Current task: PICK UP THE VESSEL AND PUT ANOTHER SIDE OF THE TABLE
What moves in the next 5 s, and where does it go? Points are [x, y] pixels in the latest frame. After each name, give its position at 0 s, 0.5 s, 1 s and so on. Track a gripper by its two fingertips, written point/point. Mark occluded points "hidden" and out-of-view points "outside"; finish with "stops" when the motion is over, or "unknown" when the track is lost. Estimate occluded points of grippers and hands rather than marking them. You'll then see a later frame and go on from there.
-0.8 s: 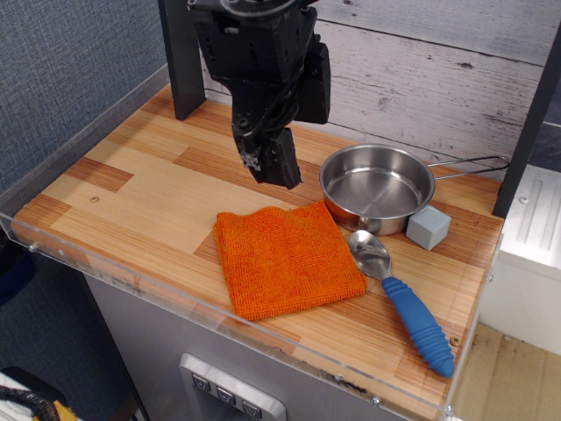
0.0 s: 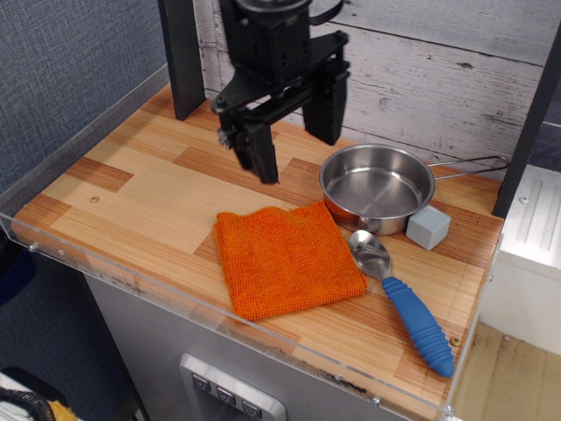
steel pan with wire handle: [379, 189] [379, 189] [379, 189] [379, 189] [379, 189] [375, 189] [379, 191] [377, 174] [303, 145] [209, 133] [171, 147]
black robot gripper: [268, 182]/[327, 143] [283, 171]/[353, 157] [292, 167]/[360, 161] [283, 185]/[345, 182] [289, 194]/[339, 193] [305, 199]/[332, 197] [314, 201]/[333, 197] [314, 178]/[331, 175] [237, 161]/[254, 155] [142, 161]/[159, 152] [108, 178]/[125, 169]

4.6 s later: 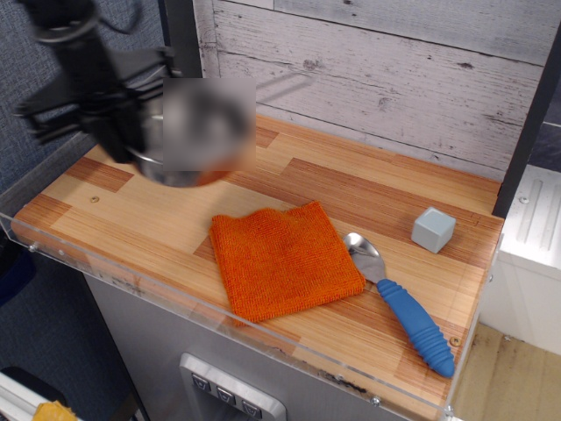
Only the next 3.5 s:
steel pan with wire handle: [189, 132] [166, 151] [143, 170] [128, 183] stops
black robot gripper: [123, 162]/[140, 153] [105, 182]/[121, 173] [86, 201]/[102, 192] [78, 216]/[93, 206] [72, 227]/[105, 205] [61, 234]/[112, 204] [66, 213]/[124, 181] [75, 186]/[138, 153]

